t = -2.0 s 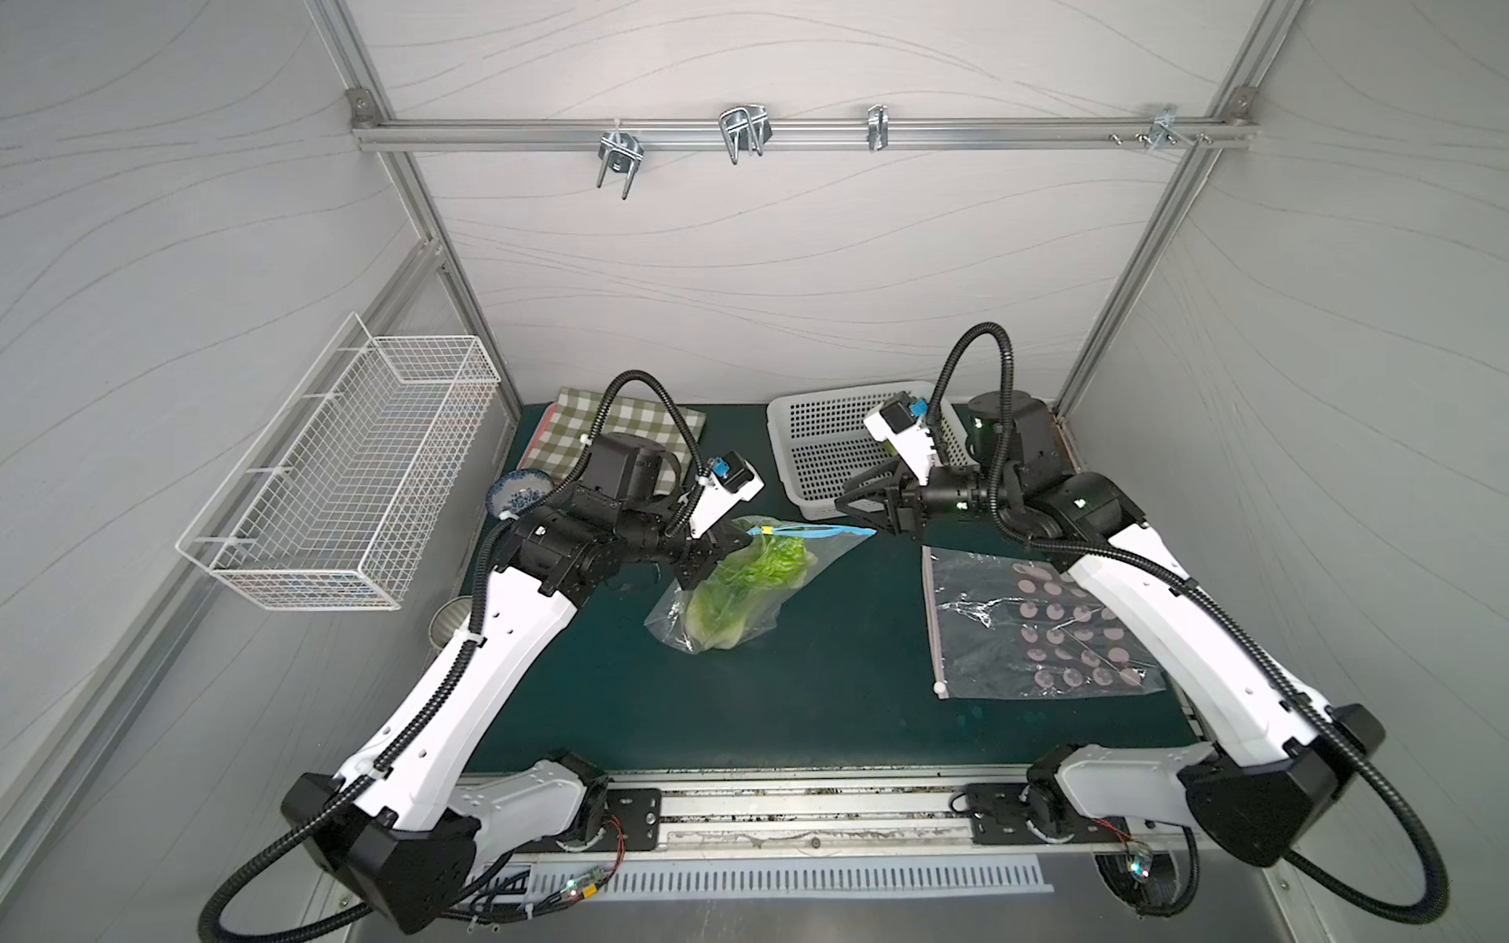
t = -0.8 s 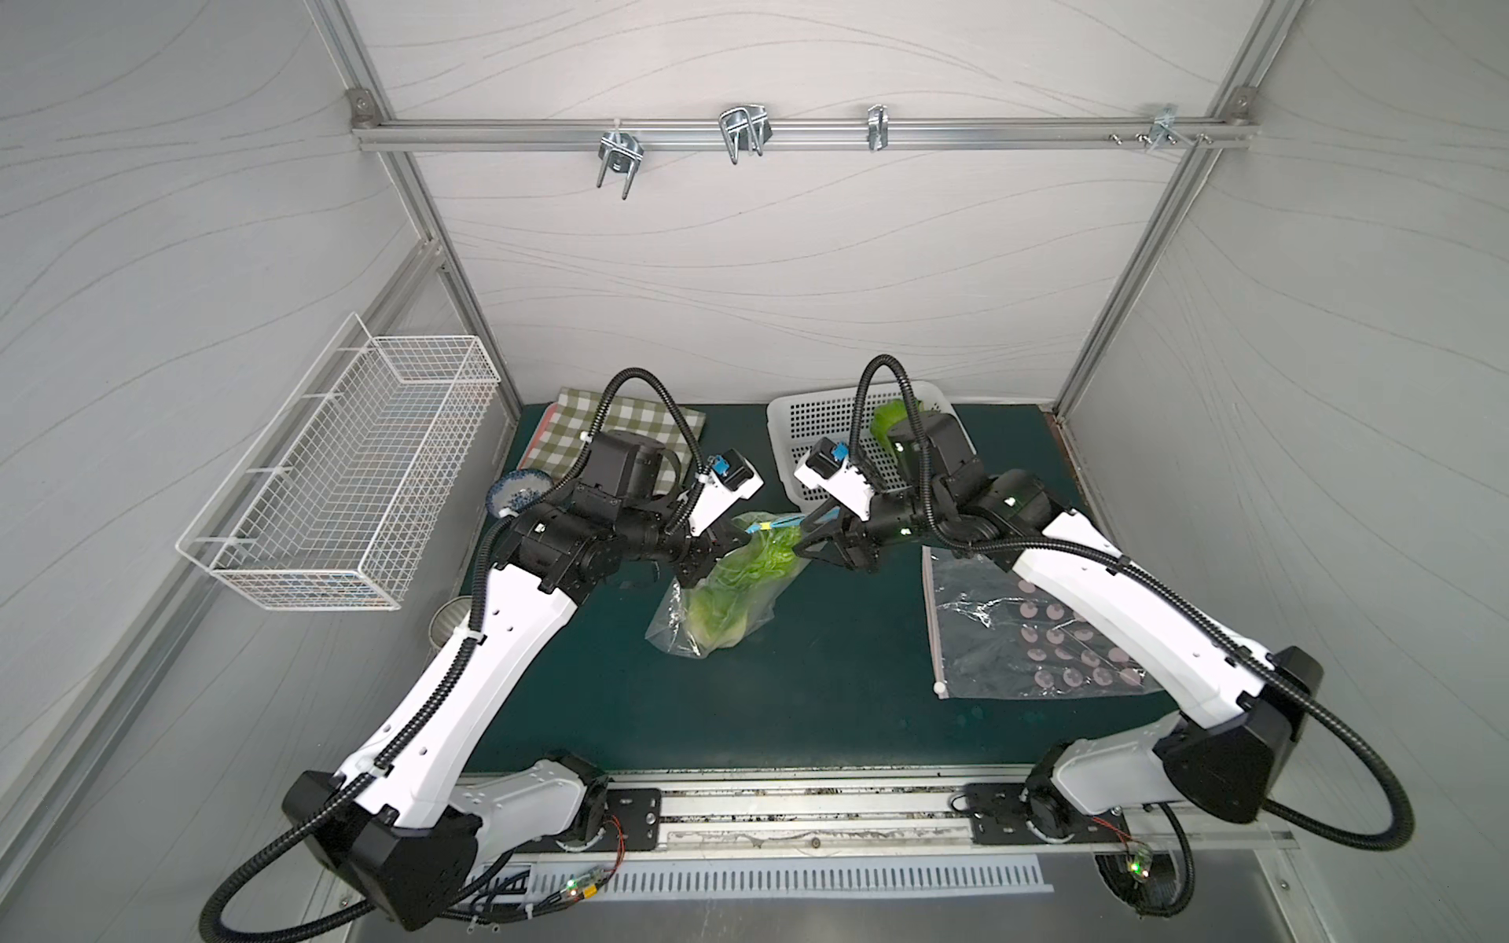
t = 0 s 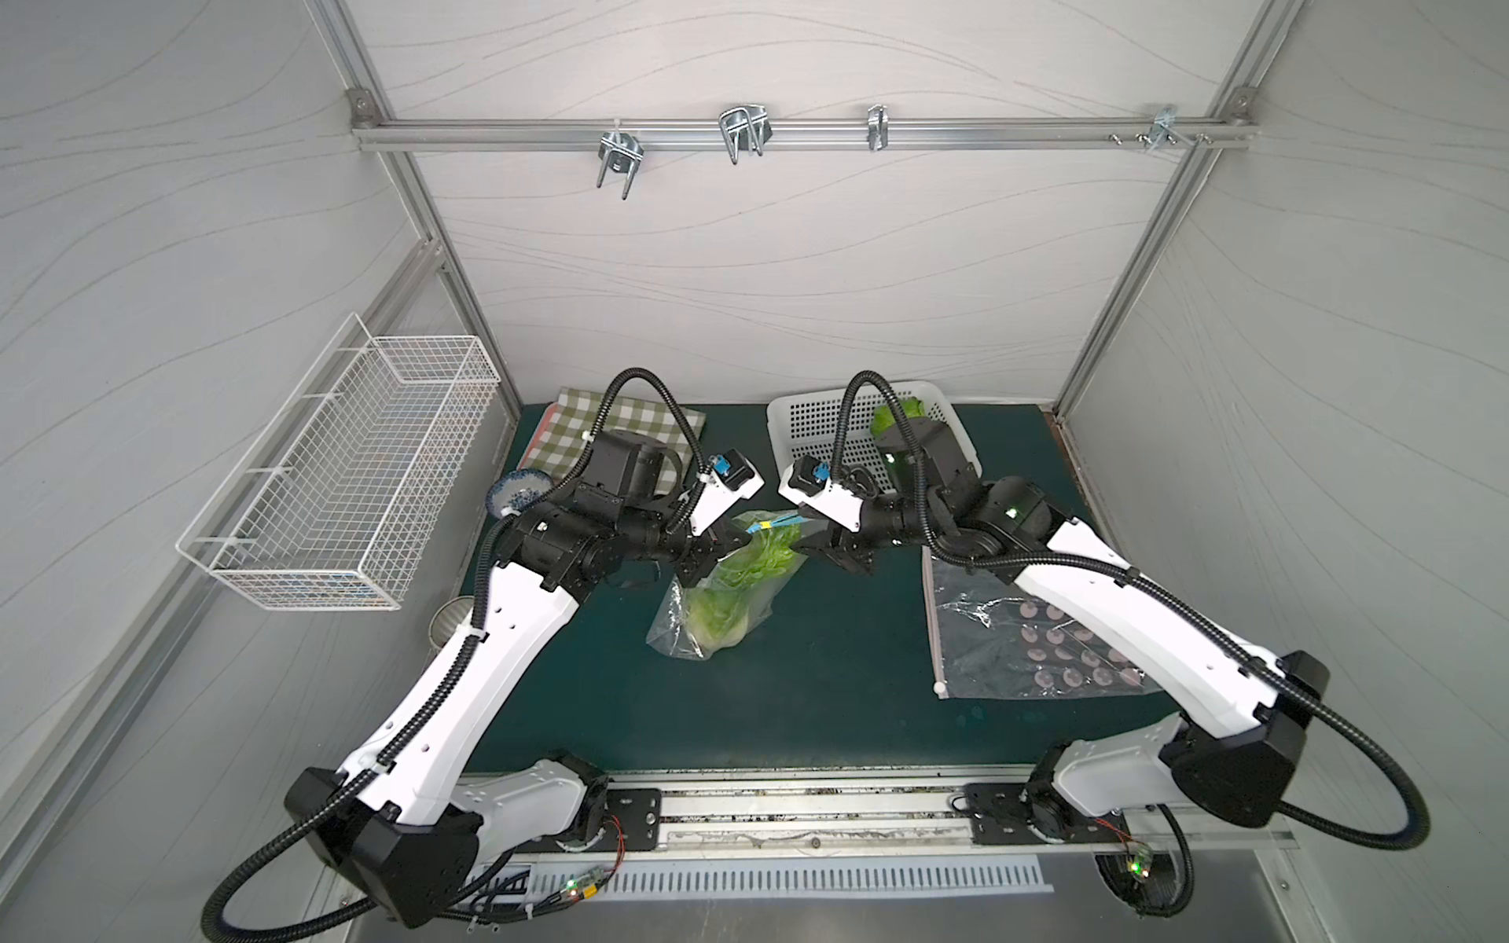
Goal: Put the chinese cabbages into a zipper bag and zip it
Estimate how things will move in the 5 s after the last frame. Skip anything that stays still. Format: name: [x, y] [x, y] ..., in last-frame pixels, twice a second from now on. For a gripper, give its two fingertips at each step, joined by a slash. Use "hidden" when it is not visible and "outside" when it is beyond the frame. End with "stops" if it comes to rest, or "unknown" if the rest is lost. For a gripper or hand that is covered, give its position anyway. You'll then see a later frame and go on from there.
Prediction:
blue-zipper bag with cabbages: [733, 585] [733, 585] [730, 583] [719, 589] [745, 592] [689, 607] [703, 631] [703, 634] [711, 629] [721, 622] [728, 618]
robot's right gripper: [792, 546]/[800, 515] [791, 544]/[795, 527] [777, 553]/[778, 551] [757, 568]/[764, 542] [794, 525]/[801, 503] [750, 559]/[758, 536] [743, 565]/[753, 539] [736, 558]/[746, 536] [792, 512]/[799, 491] [759, 540]/[764, 517] [754, 538]/[760, 511]

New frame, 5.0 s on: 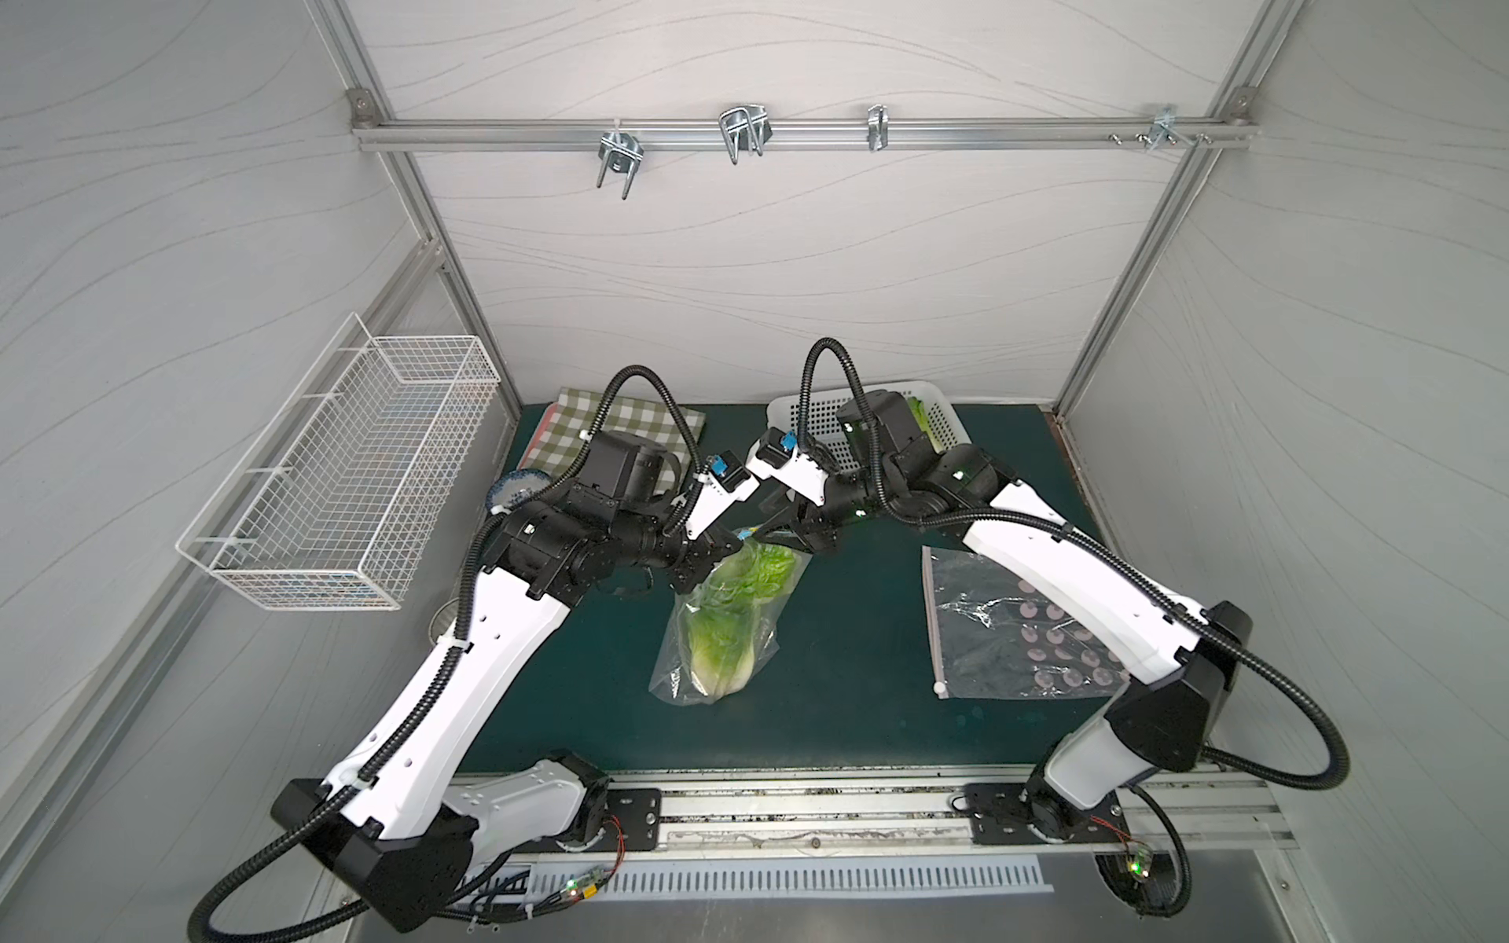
blue-zipper bag with cabbages: [729, 618] [726, 620] [729, 619] [741, 615] [753, 604] [738, 591] [707, 583] [660, 578] [690, 630] [718, 619] [700, 615]
robot's left gripper: [741, 543]/[741, 544] [741, 544]/[741, 544] [740, 543]/[740, 543] [743, 540]/[743, 540] [740, 533]/[740, 533] [716, 520]/[716, 520] [702, 503]/[702, 503] [696, 502]/[696, 502] [701, 524]/[702, 524] [720, 510]/[731, 503] [680, 482]/[706, 468]
robot's right gripper: [754, 538]/[760, 512] [752, 537]/[757, 508] [752, 532]/[754, 514] [753, 542]/[753, 526] [779, 527]/[780, 523] [830, 513]/[831, 509] [836, 483]/[856, 466] [701, 586]/[724, 581] [729, 602]/[752, 604] [798, 597]/[828, 594] [752, 613]/[785, 609]

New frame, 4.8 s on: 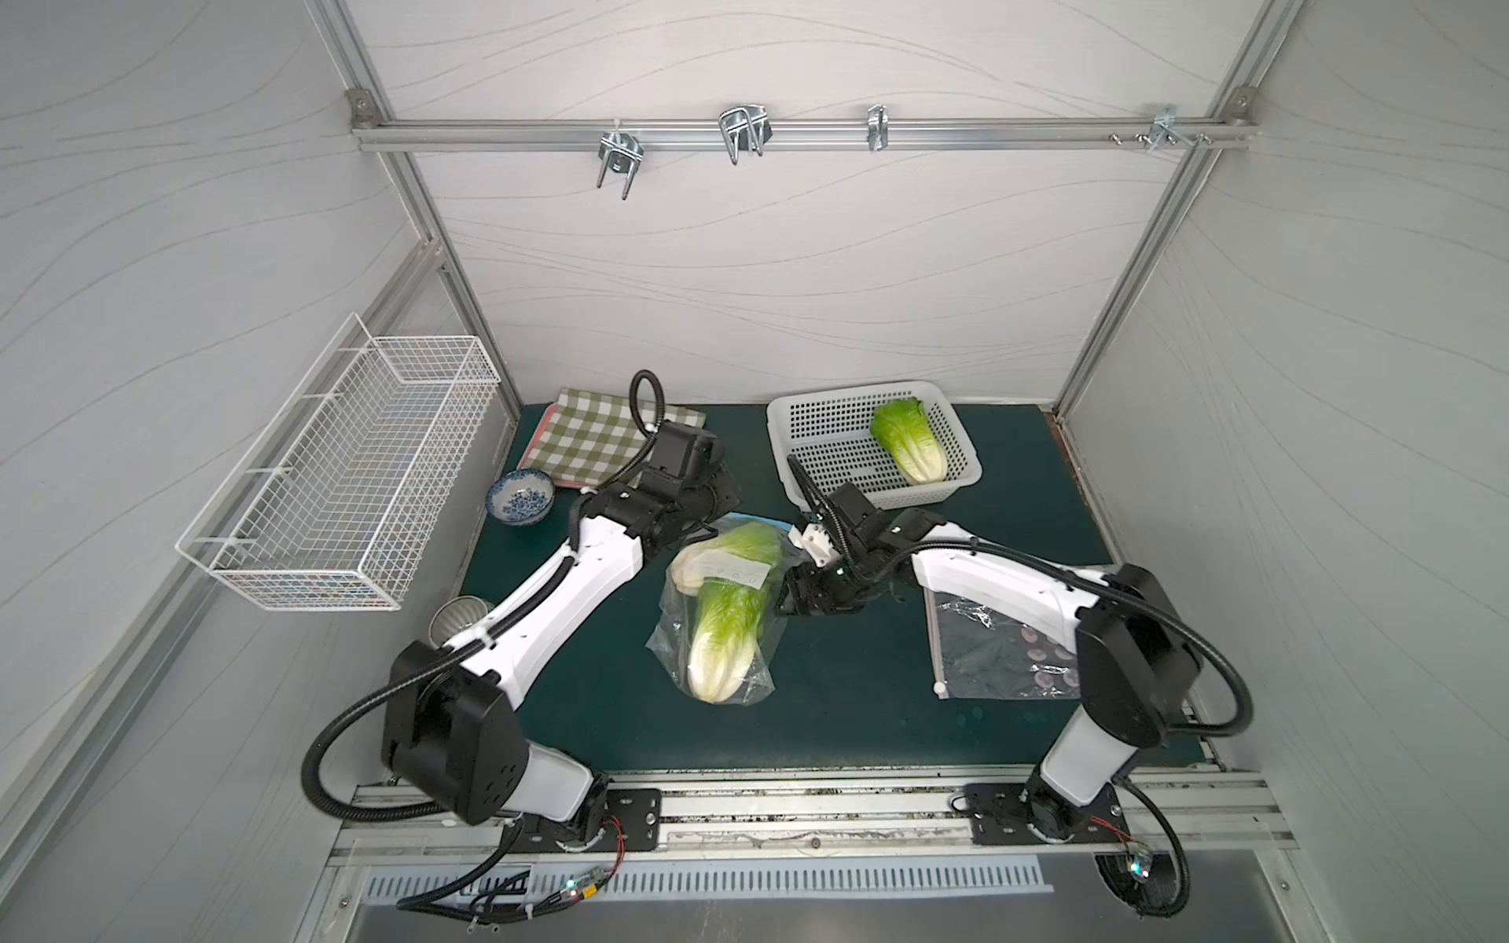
blue-zipper bag with cabbages: [726, 611] [648, 622] stops
pink-dotted zipper bag: [1037, 625] [1037, 625] [1037, 625] [1036, 625] [1028, 623] [951, 598] [866, 571] [862, 572] [859, 569] [854, 568] [846, 566]
robot's left gripper: [710, 497]/[735, 483] [634, 494]/[665, 482] [647, 490]/[679, 485] [715, 518]/[744, 519] [714, 522]/[742, 523] [679, 524]/[710, 519] [750, 578]/[774, 572] [775, 587]/[789, 585] [778, 588]/[790, 586] [780, 582]/[781, 582] [774, 578]/[774, 578]
robot's right gripper: [777, 613]/[809, 610] [675, 625]/[707, 616] [754, 591]/[786, 585] [918, 613]/[956, 612] [933, 611]/[934, 611] [834, 559]/[834, 559] [790, 545]/[790, 545] [787, 547]/[787, 547] [786, 547]/[786, 547] [784, 543]/[795, 547] [782, 540]/[804, 547]

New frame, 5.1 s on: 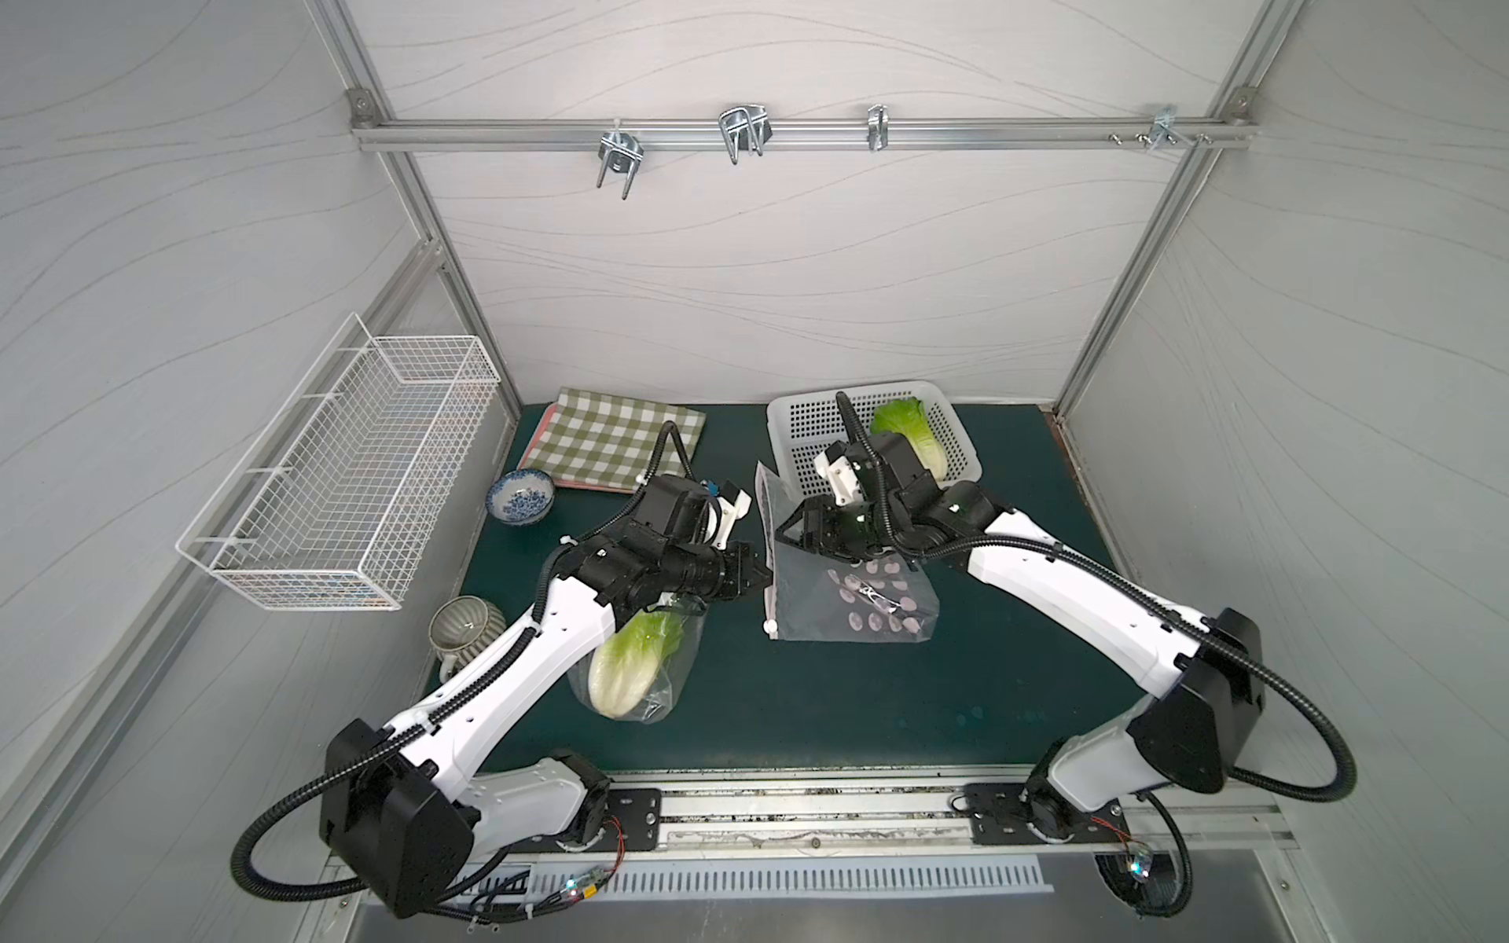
pink-dotted zipper bag: [844, 566] [838, 576] [758, 506] [791, 522] [802, 518] [800, 516] [797, 516] [799, 513] [795, 518] [793, 531] [785, 548]
chinese cabbage: [910, 438] [910, 438] [910, 438] [910, 438] [910, 438] [910, 443] [900, 445] [897, 421] [879, 422] [858, 430] [840, 443]
robot's left gripper: [773, 577]/[773, 577] [762, 584]/[762, 584] [702, 503]/[702, 503] [770, 537]/[770, 537] [797, 516]/[797, 516] [788, 517]/[788, 517] [785, 522]/[785, 522] [790, 512]/[791, 512] [796, 506]/[796, 506] [816, 500]/[816, 500] [807, 472]/[807, 472]
robot's right gripper: [777, 536]/[801, 542] [783, 548]/[786, 548] [769, 498]/[769, 498] [840, 526]/[847, 530] [924, 423]/[958, 439] [890, 419]/[930, 421] [899, 427]/[906, 428] [900, 397]/[903, 399] [917, 412]/[918, 412] [867, 453]/[868, 453] [850, 445]/[852, 444]

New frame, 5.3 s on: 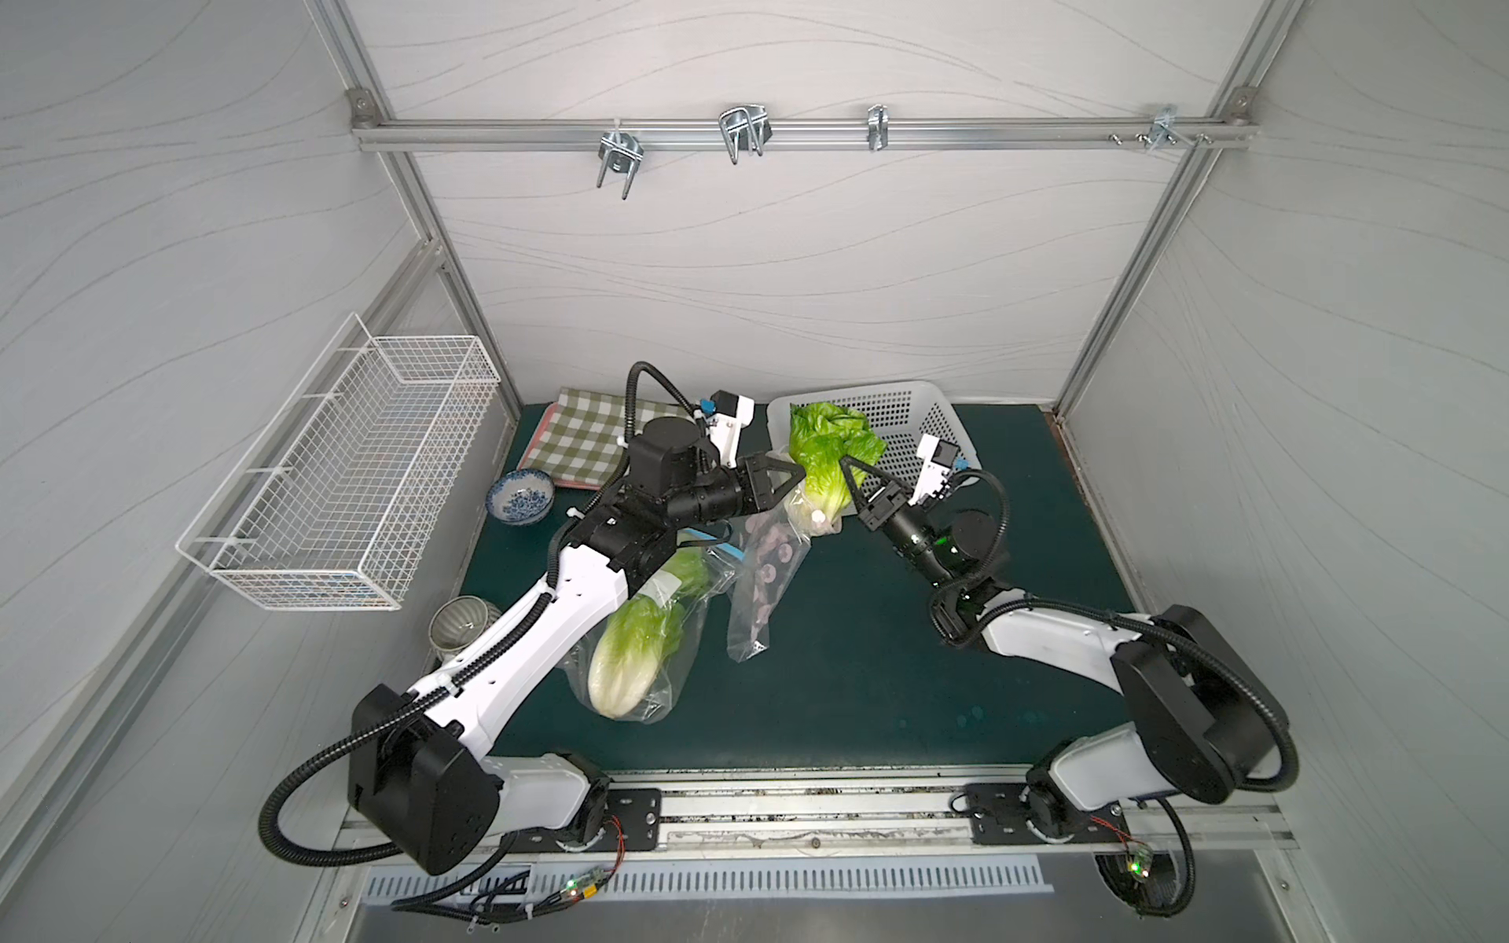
pink-dotted zipper bag: [771, 561] [763, 574] [764, 588] [759, 598] [750, 603] [744, 602] [772, 600] [792, 609] [773, 628] [759, 637] [753, 643]
chinese cabbage: [828, 464] [806, 483] [788, 504] [792, 520] [794, 528] [791, 533] [817, 530] [827, 525] [808, 545] [795, 558] [790, 562]
robot's left gripper: [803, 471]/[803, 471] [814, 519]/[814, 519] [802, 513]/[802, 513] [795, 527]/[796, 527] [786, 539]/[786, 539] [781, 545]/[781, 545] [827, 538]/[827, 539] [854, 511]/[854, 511] [825, 509]/[825, 509] [793, 539]/[793, 539] [793, 536]/[793, 536]
robot's right gripper: [844, 459]/[846, 459] [815, 483]/[818, 483] [792, 504]/[802, 499] [810, 518]/[823, 511] [819, 522]/[833, 521] [810, 531]/[813, 531] [867, 513]/[868, 514] [849, 545]/[850, 545] [843, 519]/[853, 521] [859, 531]/[872, 542] [841, 585]/[855, 602]

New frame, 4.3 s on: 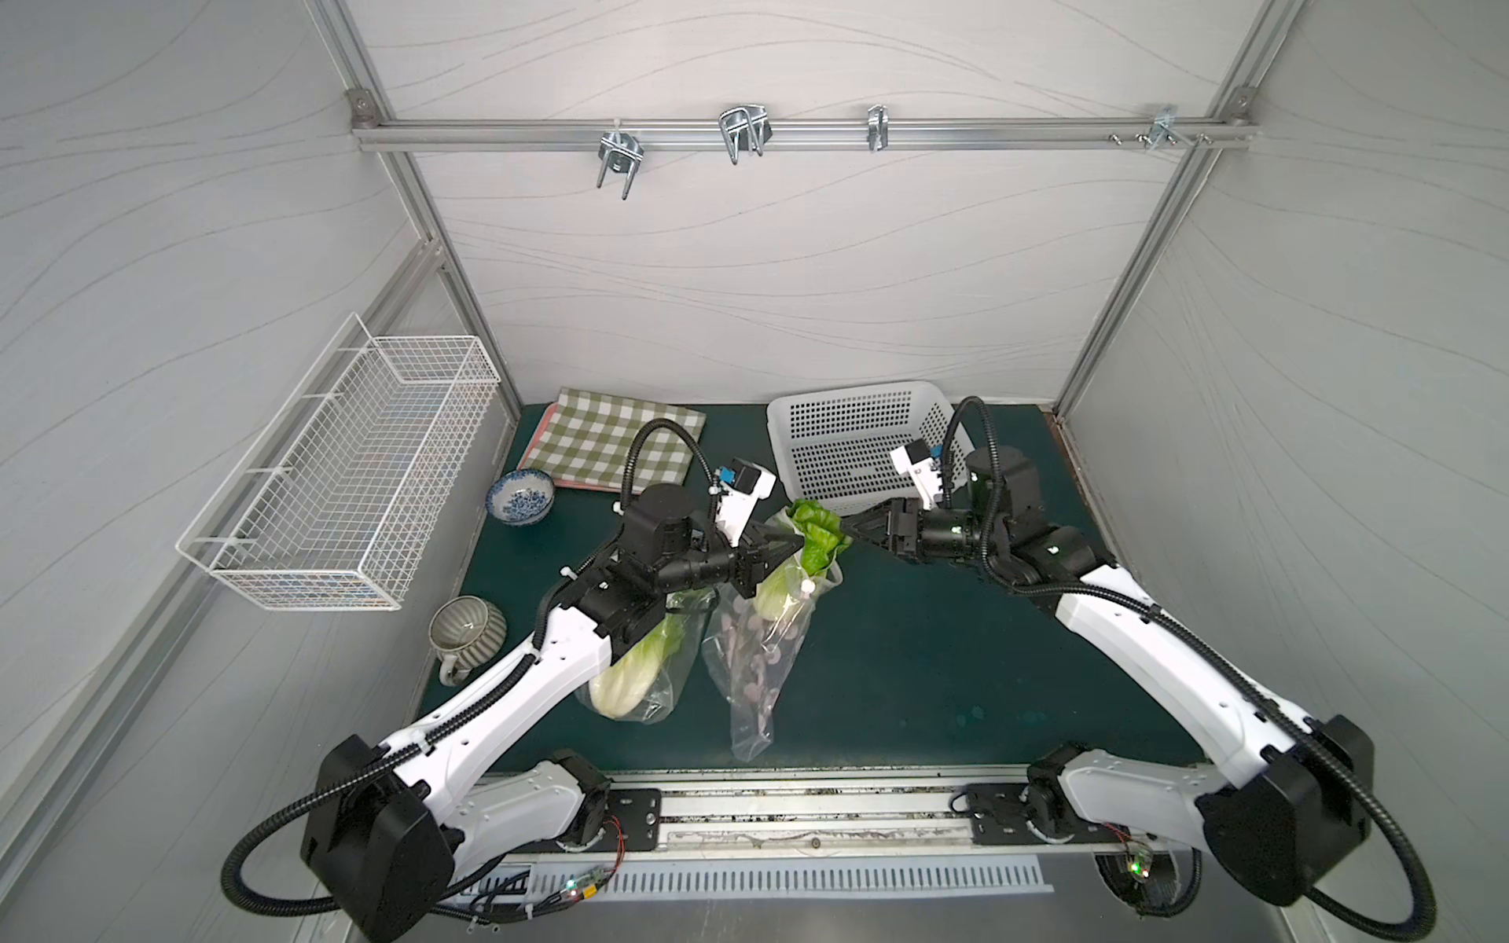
pink-dotted zipper bag: [762, 634] [756, 640] [750, 646] [750, 646] [766, 627] [803, 588] [828, 573] [845, 573] [861, 573] stops
chinese cabbage: [797, 556] [792, 560] [788, 563] [788, 571] [780, 566] [807, 578] [830, 585] [849, 591] [869, 597] stops
robot's left gripper: [800, 537]/[800, 537] [793, 536]/[793, 536] [793, 537]/[793, 537] [793, 539]/[793, 539] [783, 522]/[784, 522] [811, 517]/[811, 517] [784, 503]/[784, 503] [835, 498]/[835, 498] [751, 485]/[770, 488] [772, 547]/[798, 561] [791, 529]/[801, 535]
robot's right gripper: [843, 526]/[854, 531] [853, 586]/[867, 601] [833, 579]/[847, 596] [827, 570]/[840, 583] [823, 539]/[823, 540] [834, 481]/[834, 481] [833, 483]/[833, 483] [861, 489]/[861, 489] [873, 489]/[873, 489] stops

